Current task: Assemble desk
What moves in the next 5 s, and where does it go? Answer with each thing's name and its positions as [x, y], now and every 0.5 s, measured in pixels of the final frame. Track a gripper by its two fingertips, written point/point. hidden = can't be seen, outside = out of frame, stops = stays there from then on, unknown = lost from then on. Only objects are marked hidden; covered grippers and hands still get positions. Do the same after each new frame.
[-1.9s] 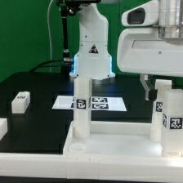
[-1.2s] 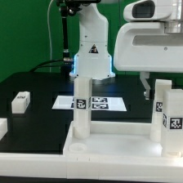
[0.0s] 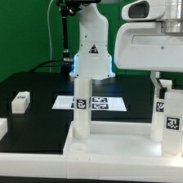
gripper: [167, 98]/outside [168, 98]/[181, 101] [173, 98]/[181, 102] [174, 97]/outside [169, 97]/outside [164, 100]/outside [164, 101]/outside [163, 102]/outside [168, 103]/outside [172, 103]/outside [170, 103]/outside

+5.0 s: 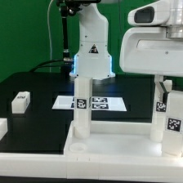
gripper: [170, 103]/outside [169, 102]/outside [176, 102]/outside [172, 101]/outside [163, 101]/outside [162, 102]/outside [162, 104]/outside [169, 105]/outside [171, 105]/outside [168, 105]/outside [170, 104]/outside

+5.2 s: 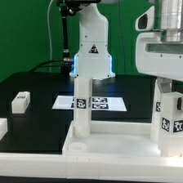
gripper: [171, 104]/[181, 108] [173, 104]/[181, 108] [163, 102]/outside [158, 103]/outside [159, 105]/outside [159, 105]/outside [169, 106]/outside [168, 105]/outside [171, 104]/outside [173, 104]/[181, 108] [171, 103]/outside

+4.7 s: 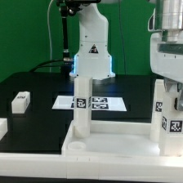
white desk leg: [173, 125] [174, 125] [174, 125] [174, 125] [174, 125] [174, 125] [172, 125] [156, 123] [157, 122] [162, 120] [162, 120]
white desk top with attached legs: [124, 141] [124, 142] [124, 142] [124, 142] [124, 142] [123, 141] [123, 140] [113, 135] [112, 138] [116, 139] [116, 139]
gripper: [174, 104]/[181, 108] [166, 102]/outside [163, 103]/outside [160, 105]/outside [159, 106]/outside [167, 107]/outside [168, 107]/outside [153, 105]/[170, 109] [139, 103]/[169, 110] [126, 65]/[162, 68] [103, 54]/[138, 55]

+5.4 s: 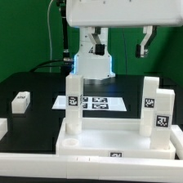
gripper: [102, 55]/[137, 56] [41, 60]/[71, 62] [38, 65]/[68, 67] [11, 80]/[37, 84] [6, 81]/[31, 85] [2, 86]/[26, 88] outside/[26, 93] [1, 93]/[28, 96] [3, 91]/[29, 90] [6, 92]/[32, 92] [4, 97]/[29, 97]

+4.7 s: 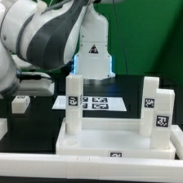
white desk leg: [21, 102] [21, 102] [21, 102] [20, 103] [20, 98] [20, 89] [20, 79] [20, 71] [23, 73] [26, 75] [33, 82]
gripper: [3, 95]/[29, 95] [5, 99]/[30, 99] [3, 104]/[28, 104] [8, 105]/[24, 105] [10, 103]/[21, 103] [15, 82]/[27, 82] [10, 82]/[22, 82] [6, 68]/[19, 68] [15, 62]/[29, 62] [15, 63]/[30, 64] [24, 61]/[40, 62]

